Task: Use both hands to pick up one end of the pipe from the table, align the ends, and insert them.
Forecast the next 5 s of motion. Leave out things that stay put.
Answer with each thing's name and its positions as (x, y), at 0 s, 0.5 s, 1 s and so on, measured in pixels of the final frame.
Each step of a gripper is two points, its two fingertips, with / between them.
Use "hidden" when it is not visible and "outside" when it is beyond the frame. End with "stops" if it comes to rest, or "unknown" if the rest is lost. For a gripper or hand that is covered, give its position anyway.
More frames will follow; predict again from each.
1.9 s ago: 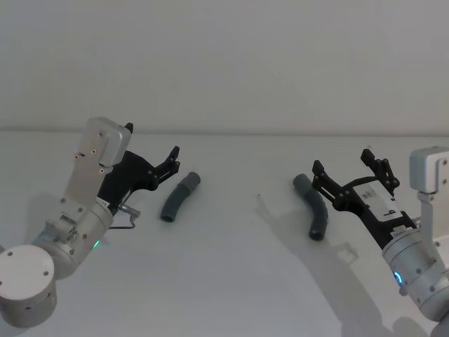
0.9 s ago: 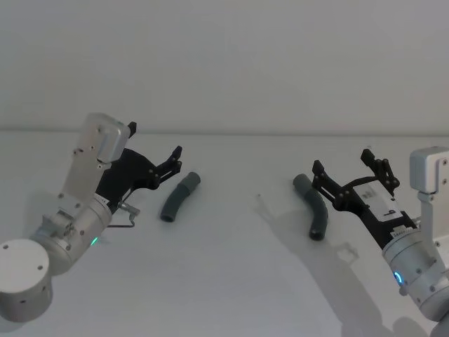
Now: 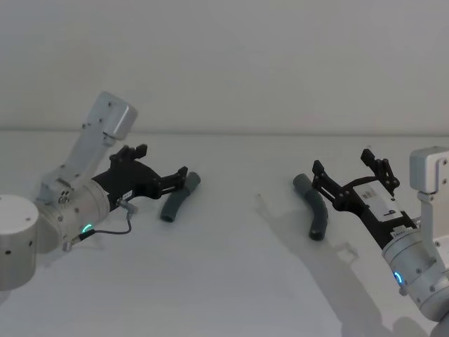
robot's left gripper: (146, 146)/(185, 169) (149, 169)/(186, 187) (156, 179)/(193, 196) (162, 178)/(198, 194) (164, 180)/(199, 196) (166, 180)/(200, 197) (169, 180)/(203, 198) (175, 183)/(199, 196) (181, 187)/(193, 193) stops
robot's right gripper: (317, 164)/(363, 152) (317, 164)/(363, 152) (317, 164)/(363, 152) (317, 164)/(363, 152) (317, 164)/(363, 152) (317, 164)/(363, 152) (317, 164)/(363, 152) (317, 164)/(363, 152) (317, 164)/(363, 152) (316, 164)/(363, 152) (305, 172)/(350, 157)

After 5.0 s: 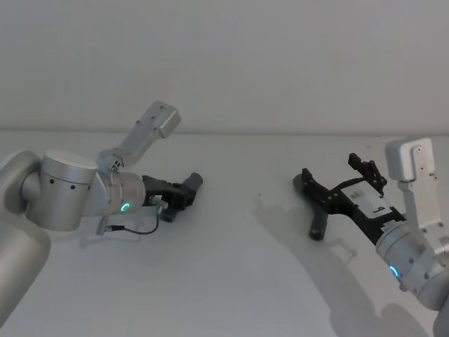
gray hose with white connector: (182, 195) (182, 195) (182, 195) (182, 195) (182, 195) (182, 195) (182, 195) (182, 195) (183, 195) (185, 193) (188, 174)
gray hose with open socket: (314, 205) (314, 205) (314, 205) (314, 205) (314, 205) (314, 205) (314, 204) (313, 204) (310, 202) (310, 195) (311, 169)
robot's left gripper: (181, 187)/(193, 193) (181, 187)/(193, 193) (181, 187)/(193, 193) (181, 186)/(193, 193) (181, 186)/(193, 193) (181, 186)/(193, 193) (181, 186)/(193, 193) (181, 186)/(193, 193) (181, 187)/(193, 193) (182, 186)/(194, 193) (187, 167)/(199, 174)
robot's right gripper: (305, 172)/(350, 157) (301, 185)/(343, 168) (300, 188)/(339, 173) (293, 195)/(331, 180) (290, 201)/(326, 187) (289, 203)/(325, 190) (291, 206)/(324, 194) (298, 204)/(317, 197) (303, 203)/(314, 199) (303, 196)/(314, 192) (305, 167)/(316, 162)

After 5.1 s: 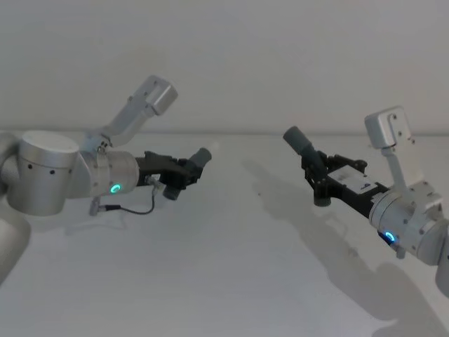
gray hose with white connector: (189, 169) (187, 152) (188, 147) (193, 154) (195, 165) (197, 170) (199, 173) (200, 176) (202, 178) (205, 184) (208, 191)
gray hose with open socket: (311, 162) (307, 150) (301, 167) (299, 189) (296, 199) (294, 201) (292, 202) (293, 201) (297, 201) stops
robot's left gripper: (188, 162)/(199, 169) (188, 144)/(198, 153) (188, 139)/(196, 150) (192, 148)/(197, 163) (195, 158)/(198, 174) (198, 162)/(200, 179) (199, 165)/(201, 182) (199, 168)/(200, 185) (202, 170)/(202, 187) (205, 175)/(205, 192) (210, 177)/(211, 194)
robot's right gripper: (304, 159)/(316, 154) (299, 148)/(309, 141) (290, 168)/(298, 157) (290, 195)/(295, 182) (289, 204)/(294, 191) (286, 207)/(291, 194) (283, 207)/(288, 194) (285, 206)/(290, 193) (289, 206)/(294, 193) stops

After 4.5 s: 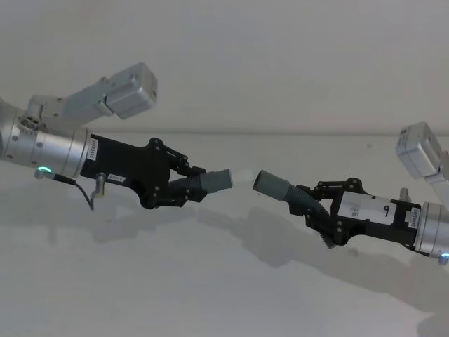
gray hose with white connector: (205, 184) (208, 191) (212, 197) (202, 205) (193, 202) (189, 201) (188, 207) (187, 212) (188, 217) stops
gray hose with open socket: (300, 200) (299, 203) (298, 206) (298, 207) (297, 214) (297, 228) (298, 228) (299, 230) (297, 234) (295, 234) (293, 232)
robot's left gripper: (205, 175)/(205, 192) (210, 177)/(211, 194) (218, 187)/(217, 205) (205, 198)/(203, 216) (196, 193)/(194, 210) (193, 191)/(192, 208) (192, 198)/(190, 216) (191, 205)/(188, 222) (193, 208)/(189, 226) stops
robot's right gripper: (291, 205)/(296, 192) (289, 207)/(294, 194) (287, 208)/(291, 195) (287, 208)/(291, 194) (286, 215)/(289, 201) (286, 235)/(288, 219) (290, 231)/(291, 215) (291, 235)/(292, 219) (288, 239)/(289, 223) stops

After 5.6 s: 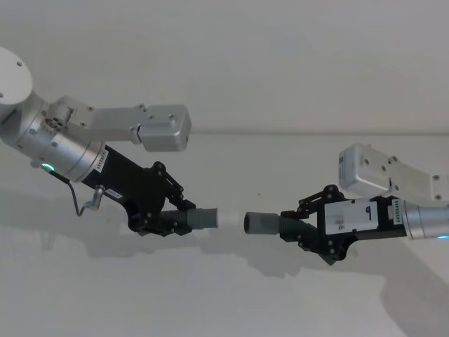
gray hose with white connector: (188, 220) (188, 220) (188, 220) (188, 219) (190, 216) (189, 211) (189, 207) (191, 201) stops
gray hose with open socket: (291, 230) (288, 228) (287, 227) (286, 228) (287, 230) (288, 229) (289, 227) (290, 226) (291, 225) (291, 223) (290, 219)
robot's left gripper: (193, 211)/(189, 228) (193, 211)/(189, 228) (193, 212)/(189, 229) (193, 211)/(188, 228) (194, 207)/(190, 225) (195, 207)/(190, 225) (192, 201)/(188, 219) (193, 192)/(190, 210) stops
robot's right gripper: (283, 235)/(283, 219) (280, 234)/(280, 218) (278, 232)/(279, 216) (277, 235)/(277, 219) (278, 237)/(278, 221) (279, 234)/(280, 218) (280, 232)/(281, 217) (281, 232)/(282, 217) (282, 231)/(283, 216) (282, 229)/(283, 213) (281, 226)/(282, 211)

